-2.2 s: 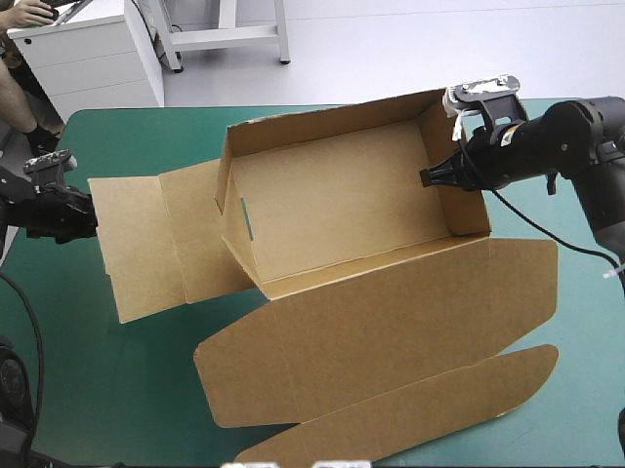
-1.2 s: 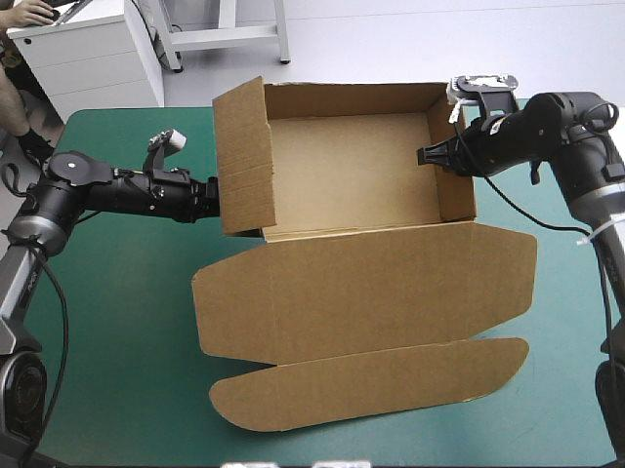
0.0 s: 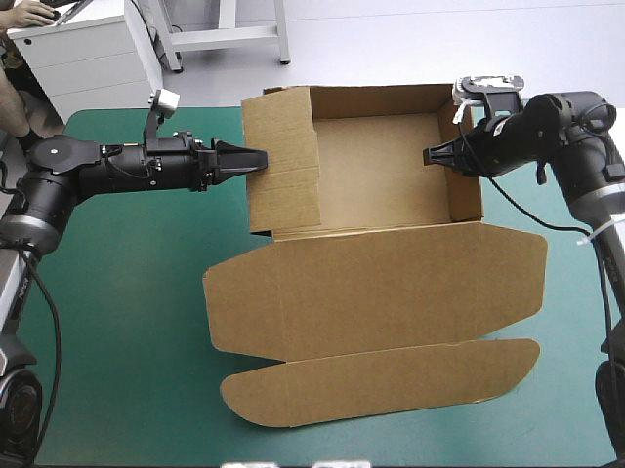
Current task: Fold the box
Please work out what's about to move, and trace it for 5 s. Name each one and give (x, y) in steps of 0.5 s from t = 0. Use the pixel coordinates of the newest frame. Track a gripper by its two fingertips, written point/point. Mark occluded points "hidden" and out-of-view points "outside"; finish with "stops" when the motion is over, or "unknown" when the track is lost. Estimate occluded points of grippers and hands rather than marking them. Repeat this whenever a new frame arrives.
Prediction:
brown cardboard box: (372, 256) (362, 256) (354, 256) (352, 256) (352, 256) (351, 269) (348, 304) (349, 315) stops
left gripper: (267, 156)/(267, 163) (270, 167)/(272, 173) (270, 175)/(273, 179) (261, 176)/(268, 179) (251, 176)/(260, 177) (246, 186)/(255, 186) (256, 217)/(264, 217) (262, 230)/(270, 230) (257, 234)/(274, 236) (241, 213)/(274, 216) (199, 195)/(233, 200)
right gripper: (449, 159)/(458, 158) (440, 162)/(449, 161) (433, 164)/(442, 163) (432, 164)/(440, 163) (432, 165)/(441, 164) (430, 173)/(439, 173) (425, 213)/(434, 212) (423, 226)/(432, 225) (414, 229)/(434, 227) (405, 216)/(444, 211) (412, 197)/(451, 192)

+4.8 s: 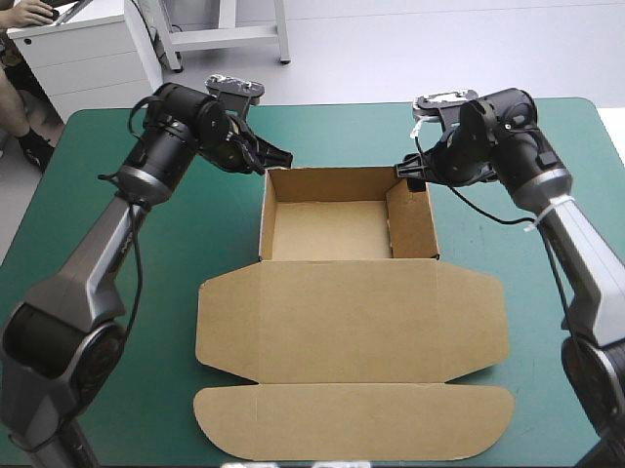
brown cardboard box: (353, 314) (353, 314) (353, 314) (351, 315) (394, 273) (491, 247) (527, 263) stops
left gripper: (230, 172)/(263, 174) (139, 238)/(178, 249) (82, 314)/(124, 322) (83, 341)/(125, 348) (86, 346)/(128, 353) (86, 343)/(129, 350) (87, 339)/(131, 346) (87, 338)/(131, 344) (86, 332)/(130, 338) (87, 332)/(131, 338) (89, 331)/(133, 334)
right gripper: (414, 191)/(453, 185) (407, 209)/(446, 204) (398, 228)/(437, 223) (411, 234)/(431, 232) (466, 194)/(476, 193) (580, 178)/(583, 179) (623, 200)/(623, 203) (613, 179)/(623, 186) (569, 196)/(614, 200) (504, 276)/(552, 274) (509, 335)/(557, 334)

